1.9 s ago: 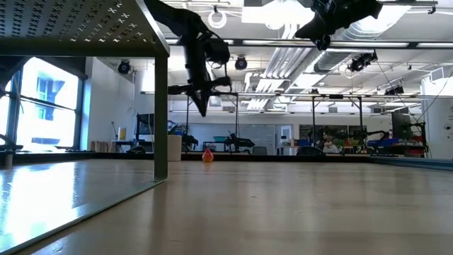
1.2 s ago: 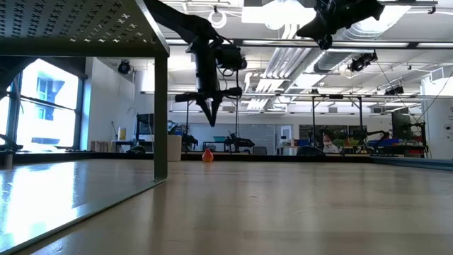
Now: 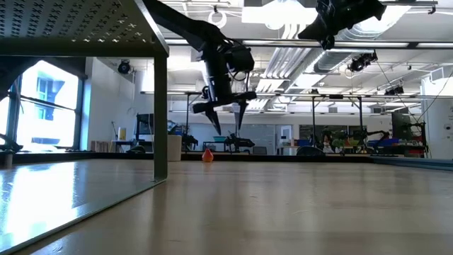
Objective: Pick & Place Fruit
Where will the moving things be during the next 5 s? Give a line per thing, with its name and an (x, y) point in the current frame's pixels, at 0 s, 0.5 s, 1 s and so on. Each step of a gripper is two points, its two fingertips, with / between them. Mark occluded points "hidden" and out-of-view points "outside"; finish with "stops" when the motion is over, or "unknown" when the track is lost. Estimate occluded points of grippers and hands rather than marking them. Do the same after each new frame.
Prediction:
orange toy pear: (207, 156) (207, 156) (207, 156) (207, 156) (207, 156) (205, 156) (204, 156) (200, 156) (209, 157) (222, 157) (229, 158)
robot's left gripper: (220, 130)/(237, 125) (212, 132)/(229, 128) (210, 138)/(224, 134) (197, 142)/(209, 139) (200, 150)/(209, 146) (203, 154)/(211, 149) (202, 154)/(209, 149) (200, 153)/(205, 151) (207, 152)/(211, 150) (218, 153)/(224, 151) (227, 154)/(234, 152)

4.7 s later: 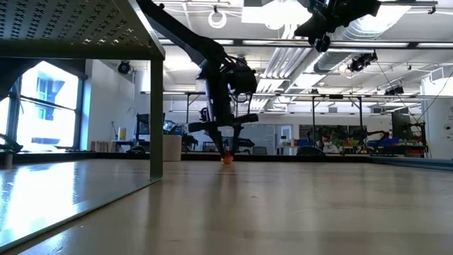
orange toy pear: (227, 158) (230, 158) (232, 159) (239, 154) (254, 129) (265, 95) (271, 82) (270, 62) (262, 31) (254, 12) hidden
robot's left gripper: (224, 153)/(231, 152) (226, 154)/(234, 152) (227, 154)/(234, 152) (231, 153)/(238, 151) (250, 131)/(256, 128) (261, 91)/(266, 87) (263, 81)/(268, 76) (272, 68)/(277, 63) (260, 34)/(264, 28) (241, 4)/outside outside
robot's right gripper: (295, 33)/(295, 33) (295, 33)/(295, 33) (295, 33)/(295, 33) (295, 33)/(295, 33) (295, 33)/(295, 33) (295, 33)/(295, 33) (295, 33)/(295, 33) (297, 35)/(297, 35) (300, 44)/(300, 44) stops

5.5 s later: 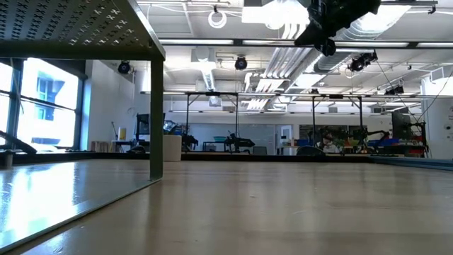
robot's right gripper: (295, 43)/(295, 43) (295, 43)/(295, 44) (295, 44)/(295, 44) (294, 43)/(294, 43) (294, 43)/(294, 43) (295, 45)/(295, 46) (295, 45)/(295, 46) (295, 41)/(295, 42) (284, 26)/(284, 26) (270, 1)/(270, 2) outside

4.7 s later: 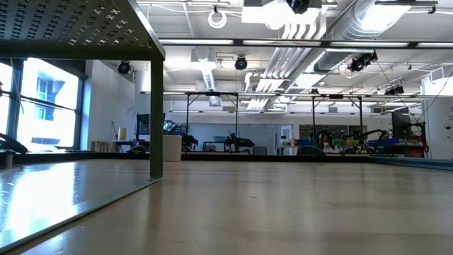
robot's left gripper: outside outside outside outside outside outside (129, 1)/(129, 1) (105, 4)/(105, 3) (104, 21)/(104, 21) (120, 57)/(119, 56) (117, 63)/(116, 63)

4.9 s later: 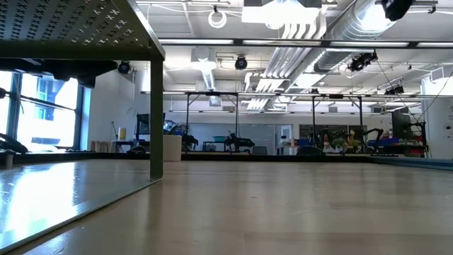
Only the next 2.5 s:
robot's right gripper: outside outside (366, 10)/(366, 11) (358, 37)/(357, 37) (349, 69)/(349, 69) (349, 70)/(349, 70)

